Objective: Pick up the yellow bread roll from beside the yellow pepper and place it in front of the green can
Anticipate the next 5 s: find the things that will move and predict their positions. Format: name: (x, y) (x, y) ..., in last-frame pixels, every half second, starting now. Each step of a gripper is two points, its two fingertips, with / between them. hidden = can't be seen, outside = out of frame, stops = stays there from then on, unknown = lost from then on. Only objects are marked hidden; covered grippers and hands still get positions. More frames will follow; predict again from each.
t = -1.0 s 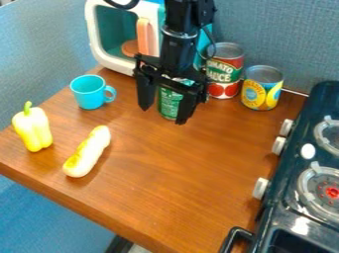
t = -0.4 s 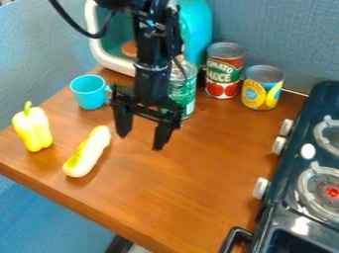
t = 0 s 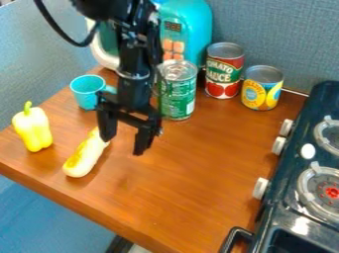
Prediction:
yellow bread roll: (88, 152) (88, 152) (88, 152) (88, 152) (88, 152) (109, 143) (131, 135) (149, 135) (164, 140) (179, 146) (189, 149)
black robot gripper: (106, 141)/(138, 155) (88, 145)/(121, 158) (68, 140)/(103, 149) (66, 145)/(99, 152) (73, 154)/(104, 158) (98, 143)/(125, 151) (122, 133)/(146, 143) (139, 133)/(162, 143) (151, 140)/(176, 149) (162, 146)/(190, 155) (172, 149)/(203, 156)

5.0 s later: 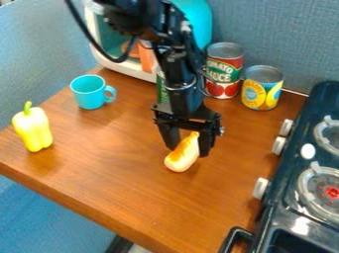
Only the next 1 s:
black robot gripper: (172, 149)/(203, 156) (130, 129)/(160, 137) (78, 119)/(112, 133)

